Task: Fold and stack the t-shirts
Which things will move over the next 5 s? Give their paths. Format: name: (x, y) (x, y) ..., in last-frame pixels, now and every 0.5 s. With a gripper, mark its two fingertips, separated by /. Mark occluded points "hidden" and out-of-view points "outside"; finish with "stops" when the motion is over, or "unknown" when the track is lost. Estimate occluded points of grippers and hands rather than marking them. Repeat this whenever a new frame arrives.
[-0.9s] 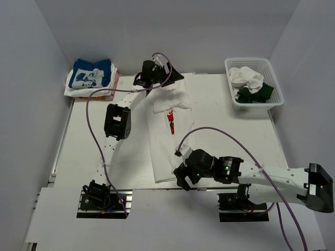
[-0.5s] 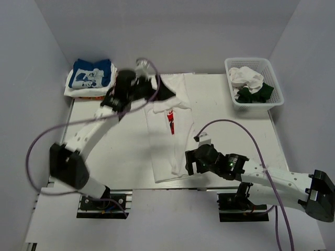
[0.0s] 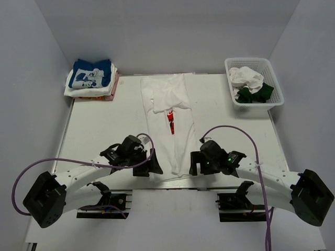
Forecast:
white t-shirt with red print: (169, 128) (169, 128) (169, 125) (169, 111) (169, 108) (169, 107) (169, 107) (169, 108) (169, 110) (174, 114) (175, 110)
robot's left gripper: (149, 176)/(163, 173) (155, 182)/(156, 182) (160, 168)/(160, 168) (155, 128)/(155, 128) (150, 109)/(150, 109) (142, 105)/(157, 101) (142, 143)/(158, 139) (153, 138)/(155, 138) (155, 140)/(155, 140) (156, 124)/(156, 124) (155, 95)/(155, 95)
robot's right gripper: (190, 172)/(205, 170) (191, 173)/(199, 173) (195, 164)/(195, 164) (190, 127)/(190, 127) (185, 103)/(185, 103) (175, 97)/(190, 97) (187, 129)/(201, 131) (188, 131)/(196, 132) (195, 133)/(195, 133) (197, 119)/(197, 119) (194, 99)/(194, 99)

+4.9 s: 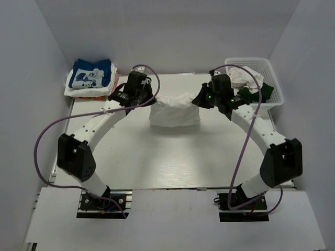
white t-shirt with red print: (175, 111) (174, 107) (173, 107) (173, 107) (168, 105) (153, 98) (136, 89) (118, 79) (100, 69) (96, 67) (95, 75)
robot's left gripper: (155, 100)/(155, 100) (153, 89)/(153, 89) (145, 89)/(159, 86) (147, 110)/(161, 108) (157, 105)/(157, 105) (141, 96)/(141, 96) (114, 72)/(114, 72) (95, 54)/(95, 54) (83, 54)/(84, 54) (79, 55)/(80, 55) (71, 64)/(80, 64)
robot's right gripper: (194, 102)/(194, 102) (192, 89)/(192, 89) (183, 88)/(195, 92) (187, 98)/(199, 100) (192, 96)/(205, 97) (195, 98)/(209, 99) (198, 99)/(212, 100) (201, 98)/(216, 99) (200, 100)/(215, 101) (199, 101)/(213, 102) (197, 103)/(211, 104)

